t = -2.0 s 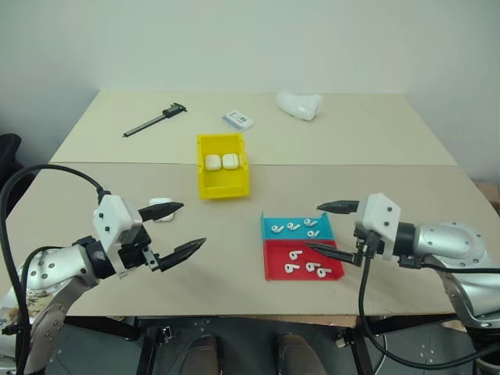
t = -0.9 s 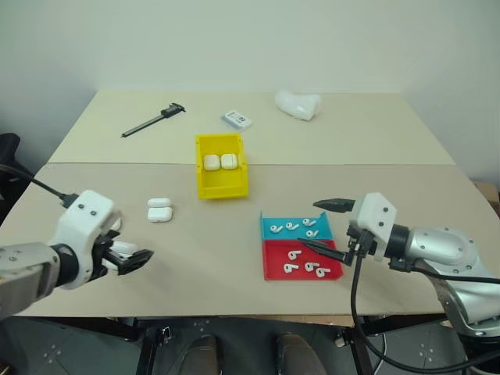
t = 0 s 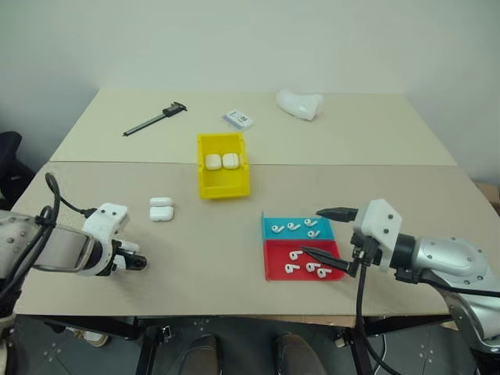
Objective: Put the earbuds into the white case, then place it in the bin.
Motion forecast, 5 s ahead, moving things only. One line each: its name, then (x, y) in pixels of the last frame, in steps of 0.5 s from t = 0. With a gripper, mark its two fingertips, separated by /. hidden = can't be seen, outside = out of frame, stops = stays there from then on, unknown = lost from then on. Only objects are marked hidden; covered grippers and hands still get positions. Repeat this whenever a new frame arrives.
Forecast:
white earbud case: (125, 255) (124, 257) (123, 258) (123, 258) (128, 254) (130, 253) (132, 252) stops
left gripper: (125, 247)/(147, 262) (124, 249)/(145, 265) (123, 251)/(144, 268) (116, 252)/(135, 268) (123, 254)/(144, 271) (126, 254)/(146, 269) (127, 252)/(147, 267) (129, 250)/(148, 264) (114, 248)/(121, 262) (100, 243)/(108, 246) (97, 219)/(121, 230)

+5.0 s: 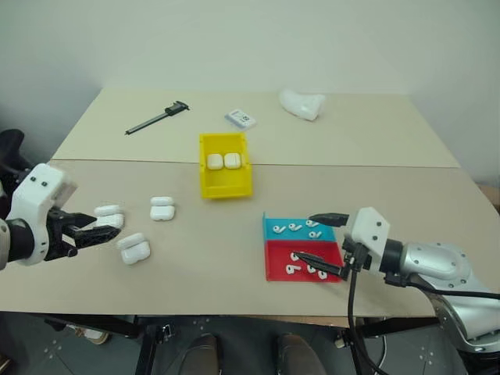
white earbud case: (133, 249) (130, 250) (132, 249) (134, 247) (137, 242) (141, 237) stops
left gripper: (97, 219)/(121, 230) (95, 238)/(125, 253) (107, 249)/(124, 266) (126, 246)/(133, 264) (123, 237)/(132, 254) (119, 227)/(131, 245) (125, 221)/(139, 245) (134, 227)/(145, 252) (137, 228)/(150, 252) (135, 229)/(148, 252) (133, 230)/(146, 251)
right gripper: (309, 218)/(293, 252) (300, 216)/(285, 250) (289, 214)/(272, 246) (287, 213)/(269, 245) (284, 212)/(266, 245) (282, 211)/(263, 244) (280, 210)/(262, 243) (279, 212)/(261, 245) (275, 218)/(259, 256) (274, 221)/(259, 260) (273, 221)/(259, 260)

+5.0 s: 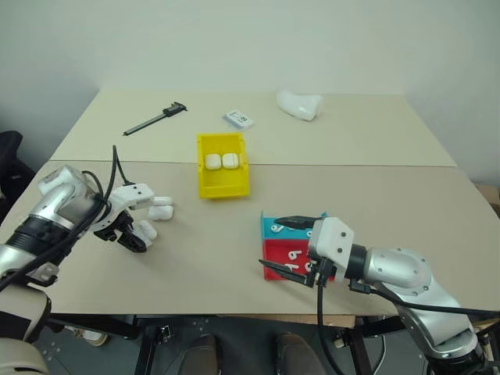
white earbud case: (143, 234) (134, 229) (179, 162) (242, 205) (251, 218) (251, 219) (250, 219) (256, 214) (268, 205) (271, 201) (273, 201)
white earbud: (312, 266) (312, 266) (316, 268) (312, 266) (312, 266) (312, 266) (309, 259) (308, 226) (296, 187) (276, 178) (277, 183)
left gripper: (133, 230)/(146, 251) (123, 224)/(139, 244) (171, 163)/(195, 172) (233, 196)/(253, 229) (241, 207)/(262, 241) (241, 208)/(263, 241) (240, 208)/(262, 241) (246, 202)/(267, 236) (258, 192)/(278, 228) (262, 189)/(282, 226) (263, 189)/(284, 225)
right gripper: (273, 221)/(259, 260) (274, 225)/(260, 263) (290, 219)/(278, 258) (309, 255)/(309, 278) (317, 260)/(316, 274) (311, 262)/(309, 275) (307, 255)/(304, 265) (304, 222)/(300, 230) (294, 183)/(288, 192) (280, 171)/(271, 182) (298, 168)/(288, 185)

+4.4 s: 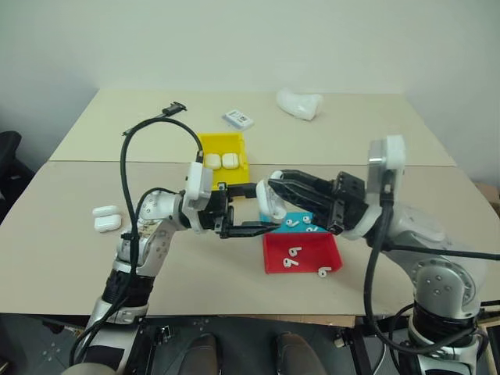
white earbud case: (271, 201) (272, 201) (274, 201) (274, 202) (262, 201) (251, 200) (243, 199) stops
white earbud: (276, 177) (277, 182) (277, 187) (277, 193) (265, 192) (252, 191) (243, 190) stops
left gripper: (262, 189)/(281, 226) (263, 189)/(283, 226) (264, 189)/(285, 225) (265, 191)/(285, 227) (252, 191)/(274, 224) (240, 191)/(264, 221) (231, 191)/(256, 219) stops
right gripper: (276, 172)/(268, 181) (294, 169)/(284, 185) (313, 166)/(301, 188) (329, 184)/(317, 215) (322, 194)/(316, 217) (314, 204)/(315, 219) (309, 208)/(313, 220) (309, 201)/(313, 215) (305, 210)/(305, 222) (306, 217)/(305, 227) (308, 219)/(307, 228)

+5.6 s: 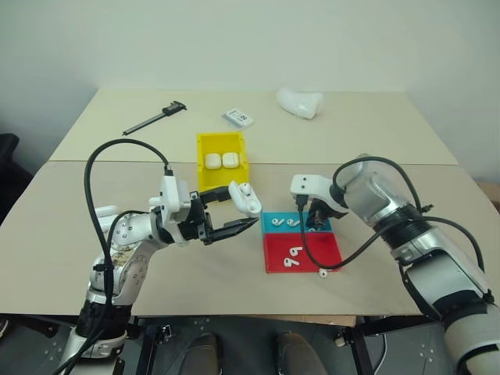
white earbud case: (245, 199) (256, 195) (269, 187) (275, 186) (276, 187) (274, 187) (277, 194) (277, 191) (276, 187) (278, 183) (278, 181)
white earbud: (245, 189) (257, 186) (269, 177) hidden hidden hidden (277, 183) (277, 181) (278, 178) (279, 173) (279, 171)
white earbud: hidden hidden hidden hidden (293, 181) (285, 182) (277, 185) (285, 183) (289, 180) (284, 179) (283, 179)
left gripper: (234, 191)/(259, 219) (246, 188)/(270, 216) (258, 179)/(281, 207) (268, 178)/(283, 207) (268, 177)/(284, 207) (266, 178)/(285, 207) (265, 184)/(290, 212) (265, 182)/(290, 211) (265, 179)/(289, 208) (268, 175)/(293, 204) (267, 174)/(291, 202)
right gripper: (308, 224)/(316, 229) (291, 190)/(295, 194) (278, 177)/(277, 183) (287, 166)/(283, 173) (294, 170)/(290, 177) (285, 176)/(281, 183) (279, 181)/(274, 189) (287, 176)/(281, 184) (290, 171)/(285, 179) (284, 167)/(280, 175) (286, 167)/(280, 179)

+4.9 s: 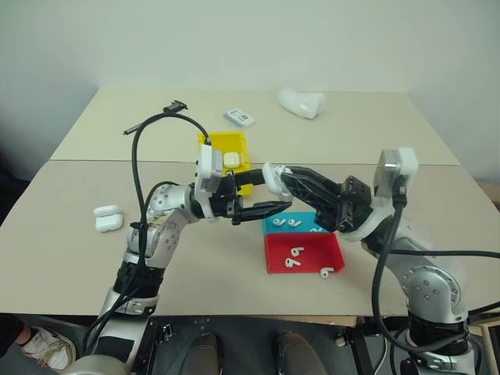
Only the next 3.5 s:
white earbud case: (278, 182) (277, 178) (273, 192) (281, 202) (277, 202) (247, 155) (228, 162) (223, 178)
white earbud: (279, 172) (278, 169) (274, 184) hidden hidden hidden hidden hidden
white earbud: (283, 179) (283, 180) (279, 197) (285, 208) hidden hidden hidden hidden
left gripper: (268, 175)/(292, 203) (266, 172)/(289, 201) (263, 185)/(283, 214) (269, 193)/(290, 222) (269, 192)/(285, 220) (234, 153)/(259, 167) (220, 159)/(238, 162) (216, 138)/(247, 152)
right gripper: (285, 167)/(280, 175) (287, 168)/(277, 189) (292, 154)/(284, 169) (257, 185)/(255, 192) (276, 187)/(274, 192) (293, 183)/(293, 186) (284, 190)/(283, 193) (306, 198)/(306, 202)

